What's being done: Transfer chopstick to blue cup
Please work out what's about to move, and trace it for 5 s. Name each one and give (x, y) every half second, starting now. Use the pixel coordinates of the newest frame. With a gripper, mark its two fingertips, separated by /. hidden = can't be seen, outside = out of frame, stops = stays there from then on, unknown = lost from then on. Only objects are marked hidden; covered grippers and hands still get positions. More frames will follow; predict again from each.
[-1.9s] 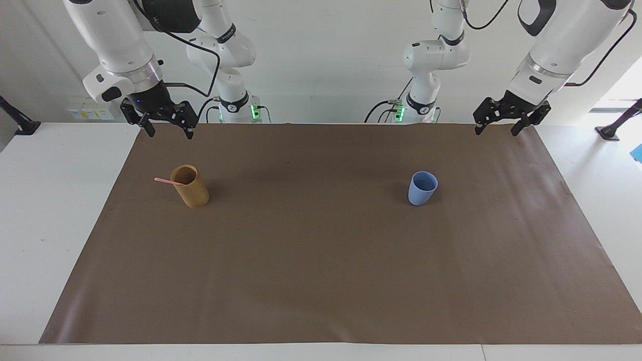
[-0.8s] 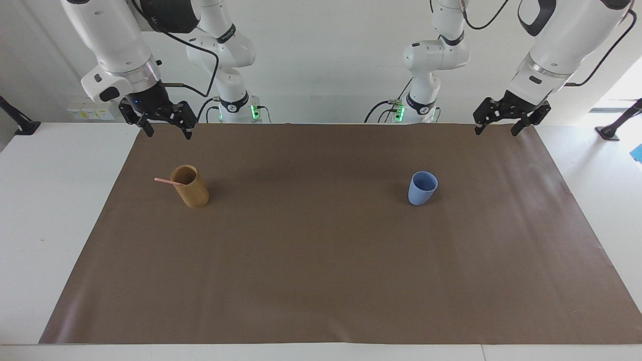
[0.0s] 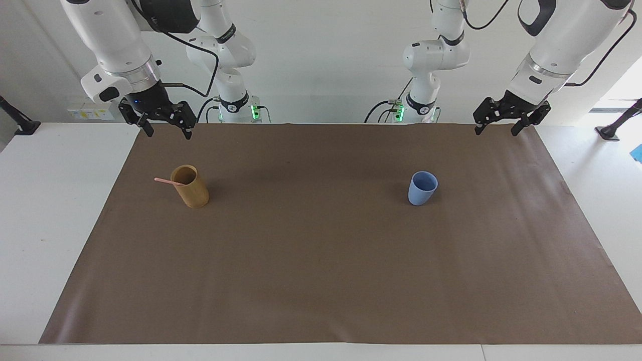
blue cup: (422, 189) (422, 189) (422, 189) (422, 189) (422, 189) (422, 189) (422, 189) (422, 189) (422, 189) (422, 189) (380, 182)
robot's left gripper: (480, 131)/(514, 132) (480, 131)/(514, 132) (480, 131)/(514, 132) (480, 131)/(514, 132) (479, 131)/(513, 132) (473, 139)/(507, 141) (447, 167)/(476, 165) (430, 179)/(456, 178) (424, 184)/(448, 183) (432, 186)/(434, 186) (394, 181)/(396, 181)
robot's right gripper: (152, 134)/(188, 136) (152, 134)/(188, 136) (152, 134)/(187, 136) (150, 134)/(185, 136) (150, 134)/(185, 136) (150, 134)/(185, 136) (148, 134)/(183, 136) (128, 149)/(163, 151) (134, 174)/(167, 177) (145, 183)/(171, 184) (157, 185)/(160, 185)

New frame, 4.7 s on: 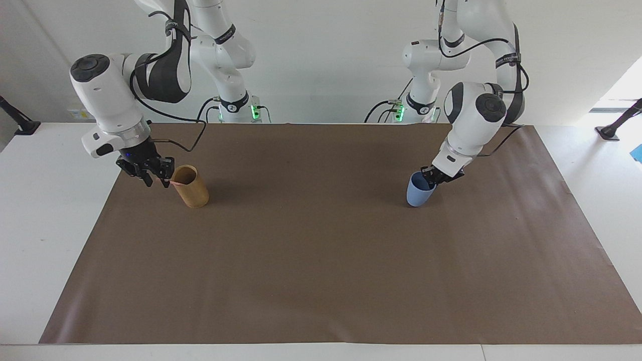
pink chopstick: (179, 183) (180, 183) (177, 175) (169, 164) (172, 153) (212, 154) (268, 158) (291, 162) (316, 161) (335, 169) (333, 167)
blue cup: (420, 189) (358, 179) (340, 188) (343, 193) stops
robot's left gripper: (432, 187)/(433, 187) (368, 175)/(370, 176) (350, 186)/(352, 186) (354, 191)/(355, 191) (351, 192)/(358, 192) (365, 197)/(393, 196) (433, 184)/(465, 184) (458, 157)/(492, 158) (473, 138)/(509, 140) (485, 134)/(521, 136) (482, 131)/(517, 134)
robot's right gripper: (150, 184)/(167, 185) (157, 184)/(160, 184) (151, 172)/(154, 173) (140, 155)/(143, 156) (143, 144)/(147, 144) (182, 142)/(184, 143) (243, 143)/(245, 144) (272, 152)/(274, 152) (300, 153)/(303, 154) (318, 163)/(321, 163) (315, 161)/(318, 161)

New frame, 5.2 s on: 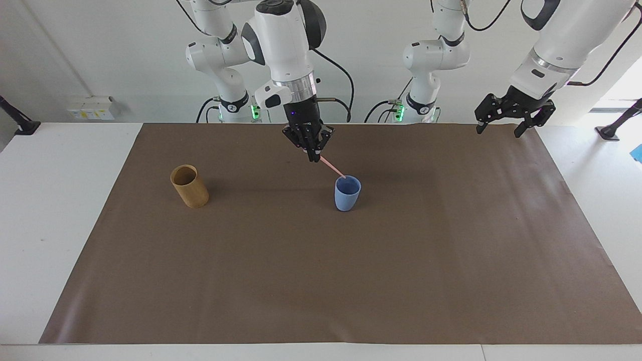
pink chopstick: (332, 166) (330, 167) (332, 181) (340, 190) stops
robot's right gripper: (314, 160)/(317, 160) (311, 159)/(314, 160) (315, 173)/(318, 173) (314, 174)/(323, 174) (292, 173)/(319, 173) (229, 152)/(264, 153) (181, 130)/(216, 135) (167, 124)/(202, 130) (164, 133)/(200, 136) stops

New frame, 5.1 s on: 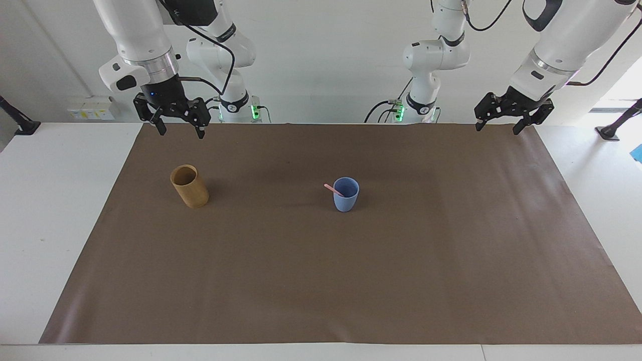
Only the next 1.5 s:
robot's right gripper: (165, 133)/(201, 136) (156, 133)/(192, 137) (127, 133)/(164, 135) (127, 133)/(165, 135)

